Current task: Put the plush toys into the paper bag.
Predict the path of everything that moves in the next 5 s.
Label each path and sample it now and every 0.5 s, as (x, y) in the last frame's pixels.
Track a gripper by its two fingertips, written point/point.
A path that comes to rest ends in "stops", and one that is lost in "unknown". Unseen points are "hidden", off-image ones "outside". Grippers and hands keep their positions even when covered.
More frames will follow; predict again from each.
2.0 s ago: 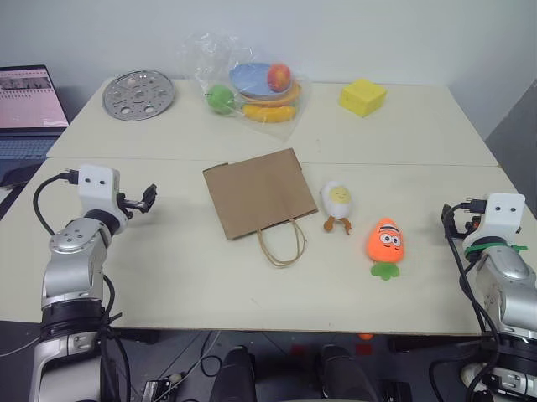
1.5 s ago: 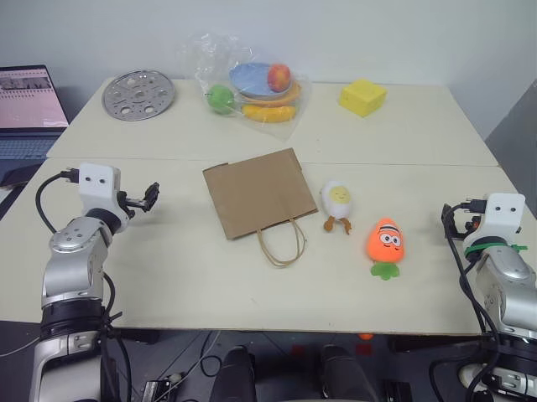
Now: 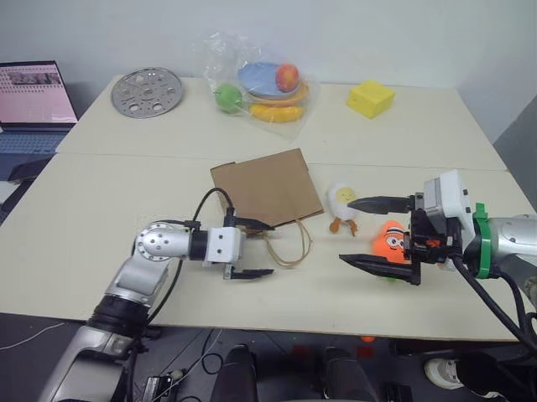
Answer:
brown paper bag: (263, 194) (263, 194) (263, 194) (264, 188) (263, 183) (262, 180) (254, 177) (255, 164) (255, 163) (251, 165) (246, 168)
left gripper: (275, 229)/(274, 271) (284, 221)/(284, 263) (286, 225)/(285, 244) (281, 202)/(284, 210) (278, 176)/(280, 182) (267, 146)/(270, 150) (238, 83)/(241, 86) (226, 60)/(228, 64) (227, 97)/(230, 102) (219, 98)/(222, 102) (214, 99)/(217, 103)
right gripper: (339, 256)/(347, 204) (341, 255)/(353, 207) (340, 249)/(353, 201) (312, 231)/(322, 198) (277, 209)/(284, 195) (255, 200)/(259, 197) (259, 222)/(263, 218) (257, 211)/(261, 208) (258, 175)/(268, 167) (302, 171)/(331, 151) (327, 203)/(348, 195)

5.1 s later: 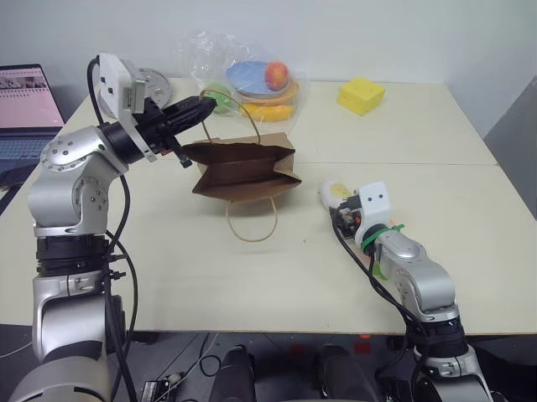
white egg plush toy: (336, 203) (359, 187) (292, 164) (279, 173) (257, 170) (258, 182) (256, 177) stops
orange carrot plush toy: (385, 247) (385, 247) (385, 247) (385, 247) (385, 247) (385, 247) (385, 246) (385, 240) (355, 200) (293, 173) (266, 185)
left gripper: (213, 99)/(216, 103) (226, 100)/(228, 105) (247, 95)/(249, 100) (250, 107)/(253, 111) (253, 112)/(255, 117) (251, 111)/(253, 115) stops
right gripper: (331, 209)/(352, 203) (361, 195)/(372, 192) (300, 172)/(305, 164) (284, 180)/(292, 172) (265, 173)/(278, 160) (272, 175)/(298, 150) (335, 218)/(362, 200) (375, 251)/(398, 243) (356, 214)/(366, 206) (297, 187)/(304, 178) (268, 197)/(280, 186)

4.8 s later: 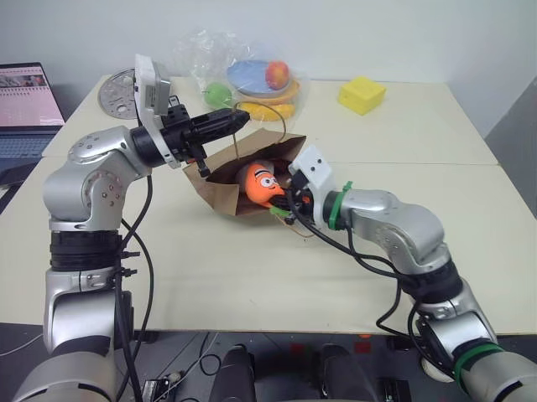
brown paper bag: (251, 173) (252, 174) (252, 179) (254, 178) (250, 178) (252, 178) (249, 170) (251, 164) (259, 171) (238, 195) (239, 190)
orange carrot plush toy: (265, 188) (267, 181) (267, 190) (268, 187) (264, 186) (266, 186) (259, 178) (235, 162) (246, 171) (224, 194) (227, 190)
left gripper: (248, 112)/(250, 116) (249, 115)/(252, 119) (250, 116)/(253, 121) (248, 111)/(251, 116) (247, 110)/(249, 114) (245, 110)/(248, 114) (242, 109)/(244, 113) (234, 99)/(237, 104) (235, 102)/(238, 107) (241, 123)/(245, 128) (234, 124)/(242, 133)
right gripper: (269, 199)/(278, 192) (266, 194)/(284, 176) (264, 194)/(291, 168) (319, 217)/(346, 196) (302, 232)/(329, 219) (310, 230)/(315, 227) (309, 195)/(312, 193) (287, 131)/(291, 127) (281, 122)/(285, 118) (287, 155)/(292, 152) (285, 153)/(295, 149)

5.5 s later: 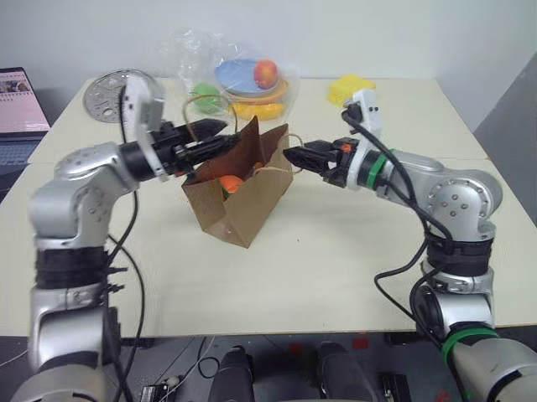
brown paper bag: (241, 184) (233, 186) (225, 187) (234, 184) (232, 183) (232, 183) (240, 183) (244, 183) (247, 183) stops
white egg plush toy: (248, 182) (244, 183) (238, 184) (246, 181) (242, 178) (243, 178) (250, 180) (255, 181) (258, 181) (261, 181) hidden
orange carrot plush toy: (231, 187) (227, 191) (222, 196) (232, 192) (228, 189) (229, 189) (235, 190) (237, 188) stops
left gripper: (227, 124)/(240, 137) (189, 131)/(218, 152) (174, 157)/(214, 179) (190, 203)/(231, 217) (195, 209)/(235, 224) (180, 194)/(221, 208) (206, 198)/(244, 214) (214, 191)/(254, 204) (217, 202)/(255, 218) (213, 204)/(243, 220) (223, 197)/(235, 208)
right gripper: (283, 152)/(299, 146) (285, 137)/(311, 124) (285, 126)/(312, 111) (284, 122)/(310, 106) (294, 121)/(321, 104) (295, 121)/(324, 105) (303, 119)/(331, 104) (310, 126)/(334, 99) (307, 195)/(323, 161) (287, 211)/(294, 195) (251, 203)/(255, 197)

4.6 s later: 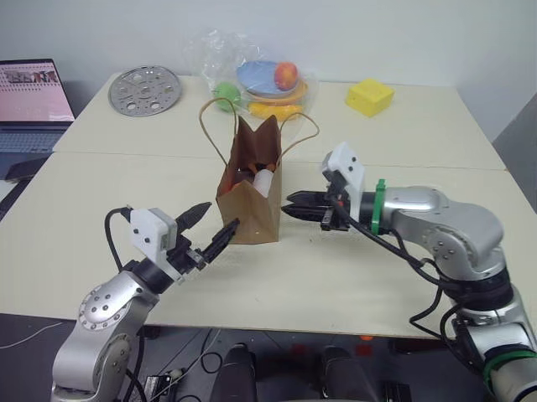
brown paper bag: (251, 183) (250, 183) (247, 183) (246, 183) (244, 183) (248, 183) (250, 183) (253, 182) (254, 177) (284, 188) (281, 174)
left gripper: (211, 203)/(238, 219) (225, 195)/(235, 205) (222, 195)/(227, 205) (215, 214)/(243, 233) (202, 203)/(243, 221) (214, 199)/(256, 213) (221, 195)/(262, 209) (232, 197)/(249, 203) (222, 167)/(230, 171) (253, 163)/(257, 168) (241, 167)/(245, 171)
right gripper: (281, 208)/(286, 198) (243, 201)/(248, 197) (227, 199)/(232, 195) (279, 194)/(282, 187) (284, 205)/(297, 169) (286, 203)/(300, 168) (290, 200)/(305, 163) (289, 201)/(300, 153) (310, 179)/(325, 134) (370, 136)/(378, 88) (361, 162)/(371, 119)

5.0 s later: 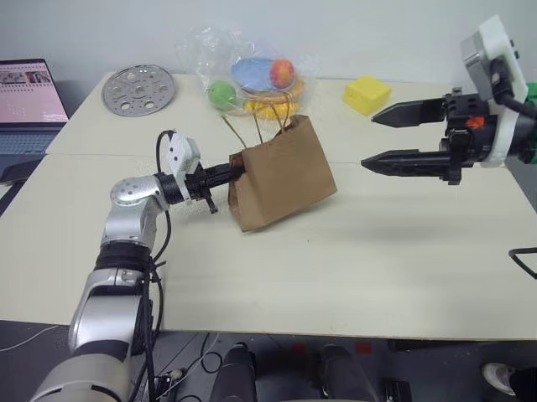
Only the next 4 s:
brown paper bag: (281, 174) (291, 184) (289, 184) (288, 184) (294, 188) (293, 192) (291, 199) (288, 201) (283, 199)
left gripper: (241, 167)/(245, 171) (243, 154)/(255, 173) (232, 157)/(252, 188) (240, 162)/(255, 184) (250, 174)/(253, 178) (250, 171)/(253, 175) (250, 178)/(253, 183) (241, 171)/(246, 188) (230, 152)/(236, 184)
right gripper: (361, 162)/(371, 119) (351, 159)/(362, 116) (347, 160)/(359, 118) (351, 154)/(363, 112) (361, 148)/(375, 107) (379, 143)/(392, 102) (387, 152)/(396, 110) (389, 156)/(396, 114) (386, 157)/(394, 115)

